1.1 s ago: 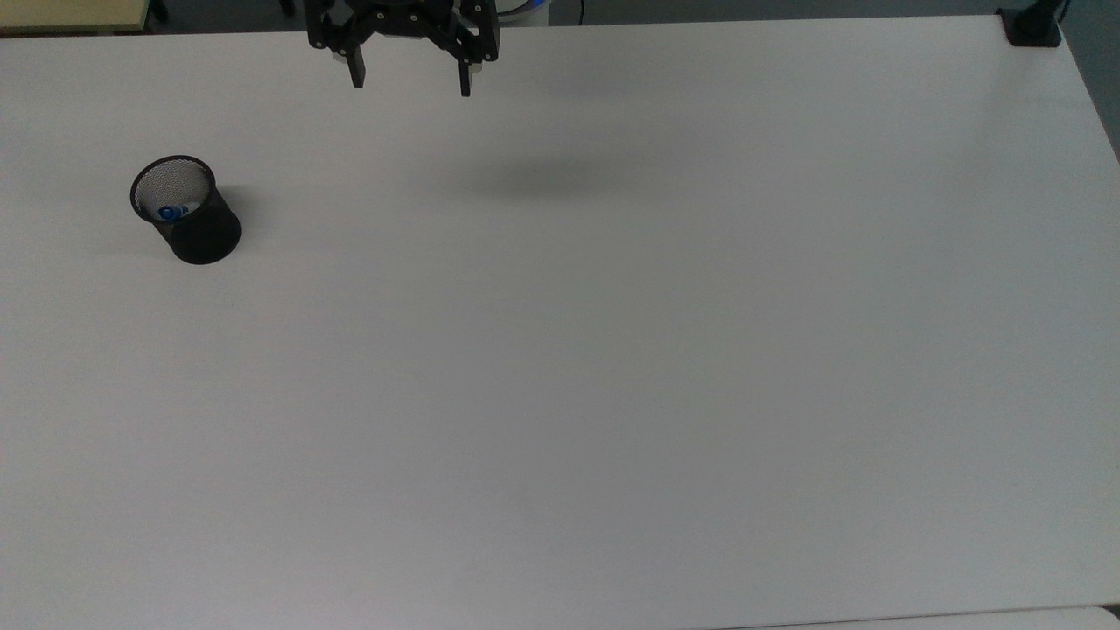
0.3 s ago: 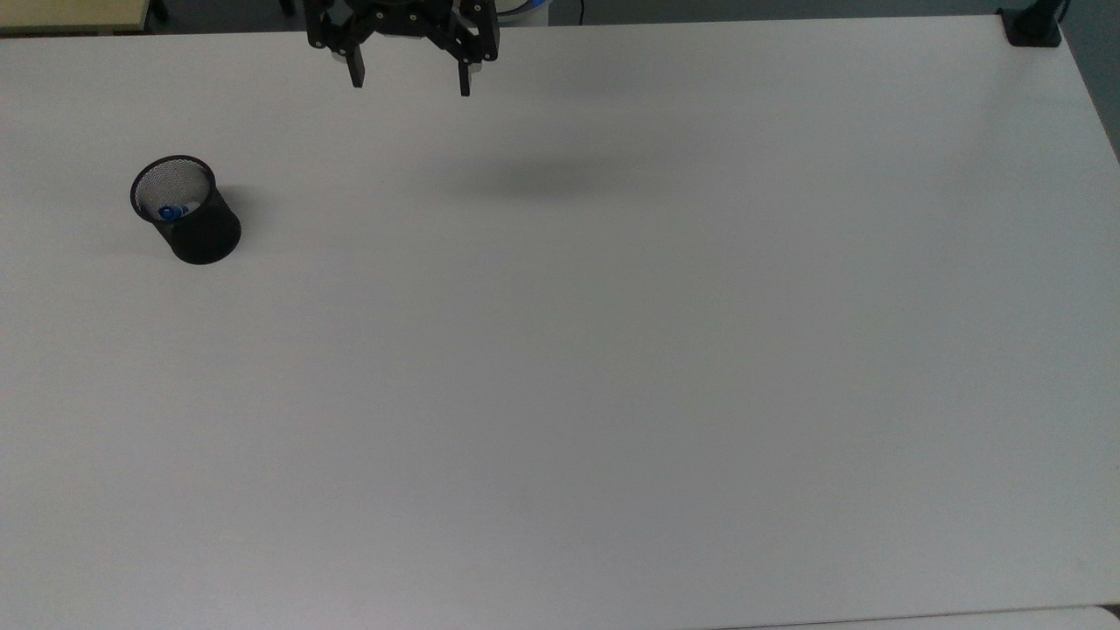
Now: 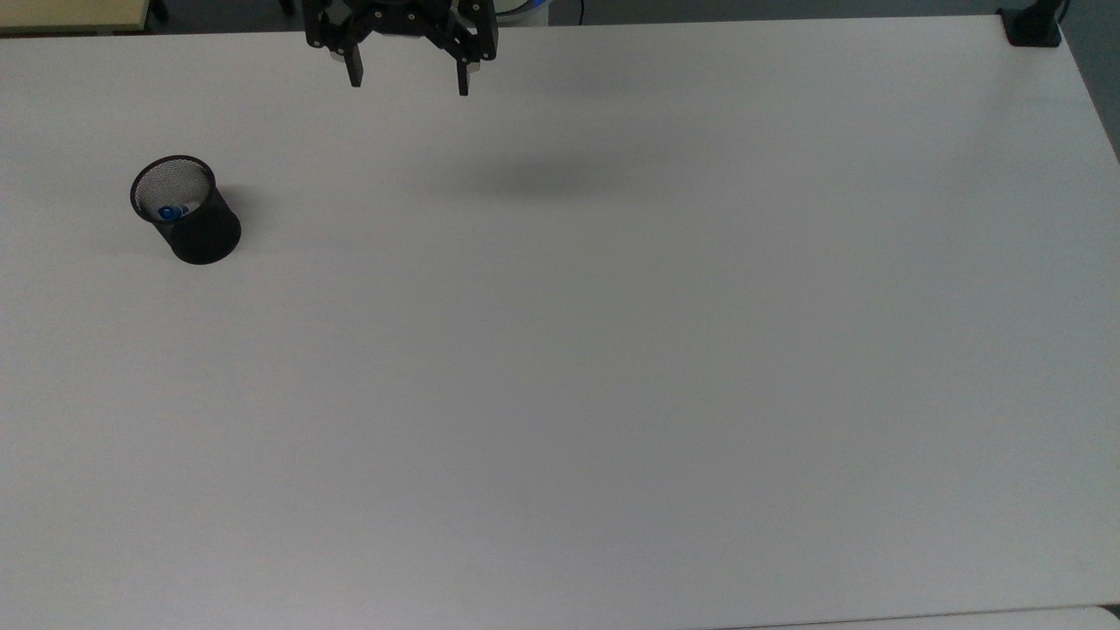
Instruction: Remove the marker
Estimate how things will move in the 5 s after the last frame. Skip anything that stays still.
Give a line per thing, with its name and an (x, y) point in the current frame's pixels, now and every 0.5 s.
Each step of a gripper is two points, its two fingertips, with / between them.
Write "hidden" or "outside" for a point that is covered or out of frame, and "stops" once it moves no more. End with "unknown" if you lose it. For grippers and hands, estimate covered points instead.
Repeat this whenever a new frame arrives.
blue and white marker: (193, 219) (193, 219) (193, 219) (193, 219) (193, 219) (192, 218) (182, 186) (207, 97) (373, 114) (449, 174) (457, 213)
gripper: (362, 81)/(460, 89) (284, 67)/(384, 64) (164, 72)/(266, 81) (120, 151)/(215, 164) (118, 194)/(197, 205) (151, 216)/(195, 223) (151, 203)/(169, 207) (159, 65)/(179, 68) (356, 141)/(375, 140) (441, 209)/(457, 208) (444, 262)/(459, 263)

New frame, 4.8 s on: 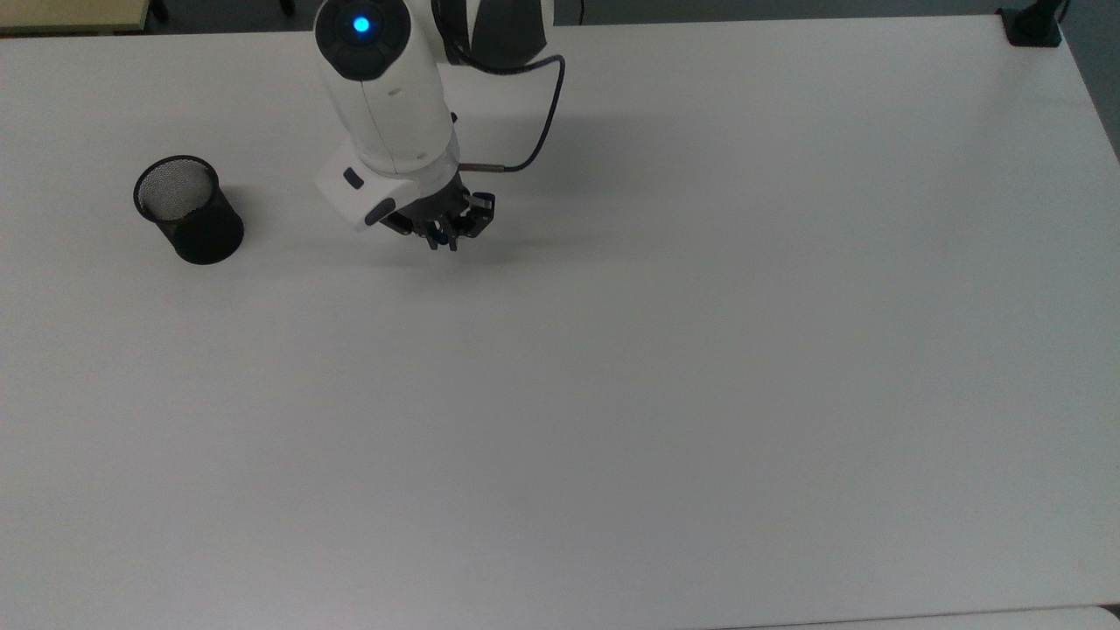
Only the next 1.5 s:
blue and white marker: (453, 198) (460, 229) stops
gripper: (437, 243)/(453, 243) (439, 268)/(466, 270) (402, 235)/(482, 246) (364, 59)/(459, 76)

